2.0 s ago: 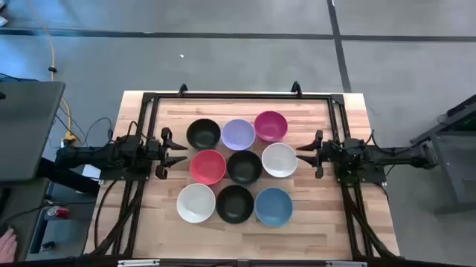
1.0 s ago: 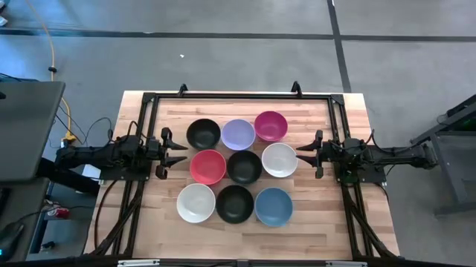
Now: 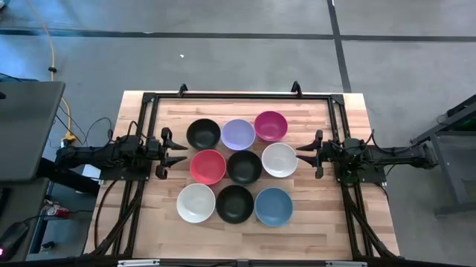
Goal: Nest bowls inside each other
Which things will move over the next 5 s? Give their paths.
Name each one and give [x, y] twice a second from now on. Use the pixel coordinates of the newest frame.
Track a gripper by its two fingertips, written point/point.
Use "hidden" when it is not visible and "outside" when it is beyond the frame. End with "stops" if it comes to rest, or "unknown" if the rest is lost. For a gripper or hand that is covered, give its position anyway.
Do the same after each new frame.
robot's right gripper: [295, 156]/[295, 149] [295, 156]/[295, 149] [295, 155]/[295, 149] [295, 156]/[295, 149] [295, 156]/[295, 150] [305, 147]/[304, 141] [290, 124]/[293, 118] [282, 112]/[286, 107] [291, 101]/[296, 100] [286, 117]/[291, 115] [282, 117]/[286, 115]

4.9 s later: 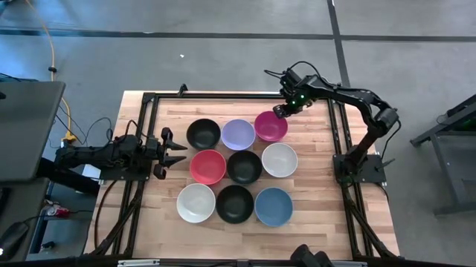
magenta bowl: [271, 126] [271, 126] [271, 126] [271, 126] [270, 125] [268, 124] [260, 139] [251, 157] [247, 165] [244, 169] [243, 169]
robot's right gripper: [282, 117]/[286, 115] [281, 120]/[286, 118] [282, 121]/[286, 118] [284, 120]/[285, 120] [284, 118]/[284, 118] [283, 114]/[283, 114] [271, 126]/[271, 126] [263, 148]/[263, 148] [257, 154]/[257, 154] [255, 157]/[255, 157] [255, 157]/[255, 157]

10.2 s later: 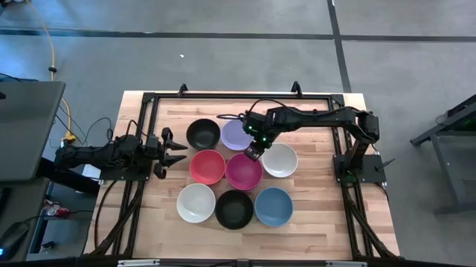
robot's right gripper: [253, 153]/[255, 150] [253, 155]/[254, 155] [252, 158]/[252, 158] [253, 157]/[253, 157] [257, 157]/[258, 156] [281, 152]/[283, 149] [287, 151]/[289, 148] [283, 143]/[286, 140] [282, 143]/[284, 141] [285, 148]/[287, 146] [285, 147]/[285, 147]

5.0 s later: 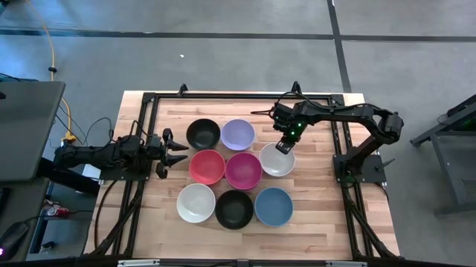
white bowl: [277, 159] [278, 155] [272, 147] [257, 155] [245, 167] [243, 169] stops
robot's right gripper: [285, 147]/[285, 147] [287, 143]/[287, 143] [287, 134]/[287, 134] [264, 142]/[264, 142] [253, 154]/[253, 154] [250, 153]/[250, 153] [252, 153]/[252, 153] [251, 154]/[251, 154] [254, 159]/[254, 159] [251, 156]/[252, 154] [254, 146]/[255, 144]

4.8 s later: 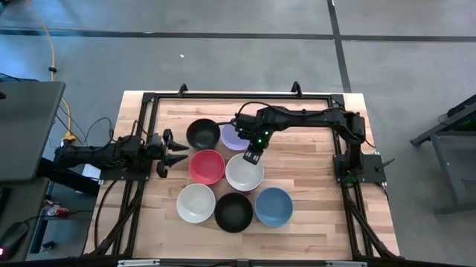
robot's left gripper: [189, 148]/[188, 155] [187, 130]/[190, 134] [186, 126]/[191, 129] [186, 122]/[191, 125] [191, 121]/[194, 123] [191, 122]/[194, 125] [192, 123]/[194, 124] [192, 123]/[194, 124] [192, 126]/[194, 127] [195, 123]/[197, 124] [194, 122]/[196, 123]
robot's right gripper: [253, 153]/[255, 151] [253, 135]/[253, 132] [264, 123]/[264, 119] [268, 125]/[268, 121] [268, 125]/[268, 122] [269, 126]/[269, 122] [269, 130]/[268, 126] stops

